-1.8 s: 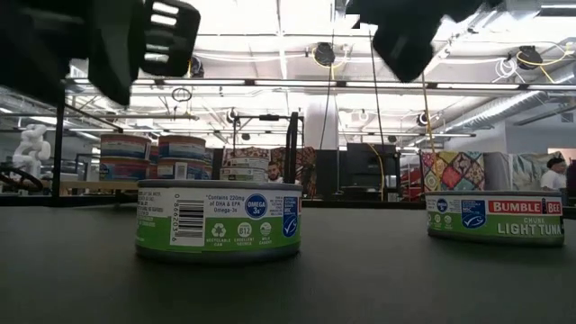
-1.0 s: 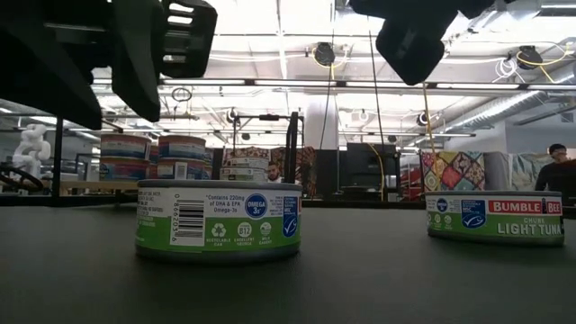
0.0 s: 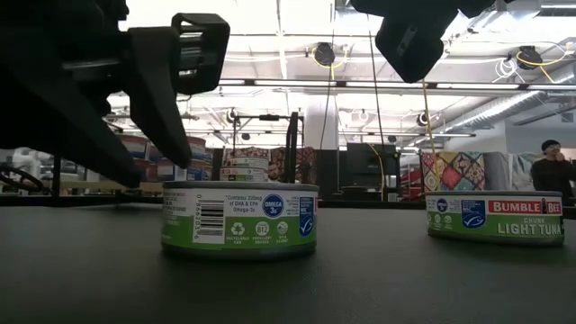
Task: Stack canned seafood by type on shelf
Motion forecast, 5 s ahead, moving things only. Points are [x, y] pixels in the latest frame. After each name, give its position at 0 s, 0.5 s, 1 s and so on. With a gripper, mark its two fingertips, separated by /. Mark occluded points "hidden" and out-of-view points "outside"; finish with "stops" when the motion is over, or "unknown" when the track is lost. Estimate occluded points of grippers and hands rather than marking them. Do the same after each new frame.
green tuna can: [239, 220] [239, 220] [238, 215] [239, 152] [240, 89] [241, 128] [242, 145] [244, 157] stops
left gripper: [136, 186]/[186, 167] [152, 208]/[197, 189] [184, 196]/[195, 186] [203, 134]/[212, 126] [223, 72]/[229, 67] [235, 116]/[239, 112] [238, 132]/[243, 129] [239, 148]/[244, 144] [240, 139]/[245, 134] [244, 94]/[250, 89] [239, 49]/[252, 41]
right gripper: [351, 6]/[355, 2] [351, 6]/[355, 2] [351, 6]/[355, 2] [350, 12]/[353, 7] [349, 17]/[352, 13] [341, 80]/[338, 74] [341, 115]/[338, 110] [339, 120]/[335, 114] [336, 120]/[333, 114] [345, 105]/[341, 98] [395, 42]/[392, 35]

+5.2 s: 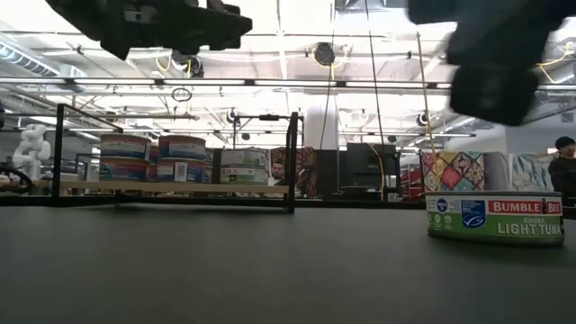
green tuna can: [495, 218] [495, 218] [490, 217] [475, 216] [460, 215] [440, 213] [410, 211] [391, 210] [375, 209] [363, 203] [355, 191]
left gripper: [238, 34]/[252, 25] [292, 77]/[305, 67] [326, 134]/[339, 122] [332, 154]/[346, 140] [347, 148]/[361, 135] [351, 163]/[363, 152] [352, 196]/[361, 185] [349, 204]/[359, 193] [343, 204]/[356, 191] [338, 196]/[351, 184] [334, 182]/[345, 172]
right gripper: [412, 22]/[409, 14] outside outside [535, 232]/[526, 225] [522, 232]/[514, 226] [506, 226]/[498, 221] [478, 222]/[471, 216] [449, 215]/[442, 210] [420, 208]/[414, 202] [409, 204]/[402, 199] [412, 203]/[406, 198]

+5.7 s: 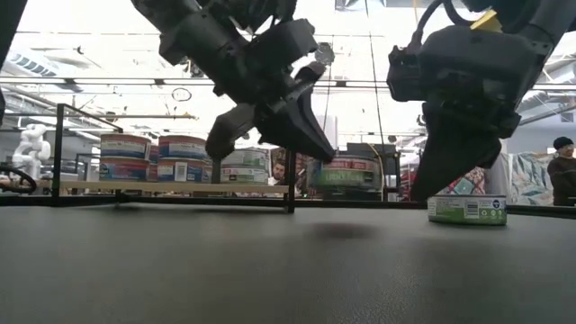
green tuna can: [344, 175] [326, 108] [277, 79] [250, 93] [250, 123] [252, 145] [251, 150] stops
left gripper: [328, 162]/[336, 154] [311, 95]/[318, 88] [267, 65]/[273, 59] [246, 82]/[250, 77] [247, 115]/[252, 112] [251, 139]/[256, 136] [251, 145]/[255, 141] [250, 146]/[254, 142] [252, 145]/[256, 140] [256, 137]/[260, 132] [254, 83]/[258, 79]
right gripper: [417, 202]/[410, 198] [423, 201]/[418, 195] [417, 196]/[411, 191] [405, 186]/[400, 181] [392, 178]/[387, 173] [392, 178]/[386, 173] [392, 178]/[386, 173] [392, 178]/[386, 173] [392, 178]/[386, 173] [392, 178]/[387, 173] [413, 177]/[408, 172]

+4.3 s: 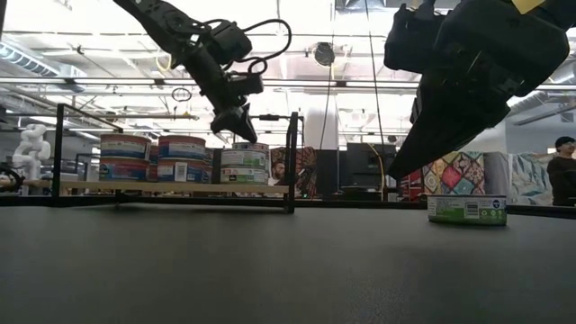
green tuna can: [467, 210] [467, 210] [467, 210] [467, 210] [447, 209] [400, 209] [372, 208] [369, 208] [357, 208] [344, 208] [330, 207]
left gripper: [253, 144]/[257, 139] [256, 109]/[260, 104] [244, 59]/[250, 55] [230, 42]/[237, 37] [225, 42]/[234, 35] [226, 49]/[234, 42] [249, 92]/[259, 84] [280, 117]/[290, 109] [293, 155]/[305, 143] [296, 183]/[310, 168] [284, 198]/[301, 180]
right gripper: [392, 178]/[386, 173] [403, 178]/[397, 172] [441, 172]/[436, 167] [493, 174]/[487, 170] [496, 192]/[490, 188] [437, 194]/[431, 189] [401, 180]/[396, 175] [419, 199]/[413, 194] [402, 211]/[397, 206] [387, 215]/[381, 211] [373, 210]/[368, 205]

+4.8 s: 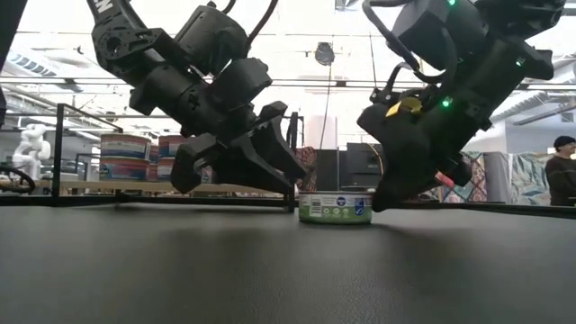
green tuna can: [335, 207] [324, 207] [312, 205] [318, 198] [305, 198] [299, 140] [261, 113] [246, 128] [241, 139] stops
left gripper: [290, 193]/[305, 175] [276, 206]/[295, 188] [275, 211]/[293, 191] [283, 203]/[291, 191] [278, 194]/[284, 186] [272, 137]/[278, 131] [240, 108]/[246, 102] [231, 122]/[236, 117] [227, 133]/[233, 128] stops
right gripper: [378, 212]/[373, 207] [365, 207]/[361, 202] [352, 198]/[347, 193] [353, 183]/[349, 178] [367, 171]/[363, 166] [377, 175]/[372, 169] stops

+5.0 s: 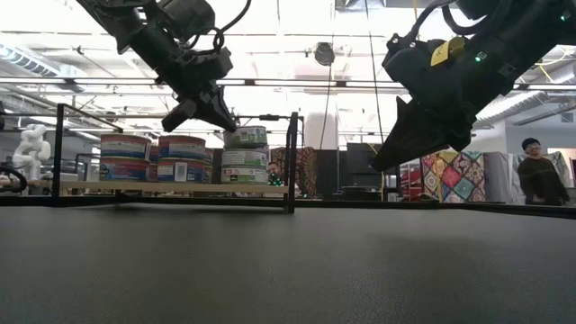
left gripper: [231, 132]/[237, 127] [232, 138]/[238, 133] [229, 140]/[237, 134] [229, 117]/[237, 112] [204, 33]/[211, 28] [176, 17]/[183, 13] [166, 31]/[173, 25] [148, 35]/[155, 31] [148, 58]/[155, 53] [149, 82]/[156, 76] [149, 84]/[156, 78]
right gripper: [376, 171]/[371, 166] [376, 171]/[371, 166] [376, 171]/[371, 166] [376, 171]/[371, 166] [332, 107]/[327, 101] [324, 48]/[321, 42] [354, 42]/[351, 36] [401, 68]/[399, 62] [415, 86]/[412, 80] [423, 103]/[420, 97] [422, 113]/[420, 109]

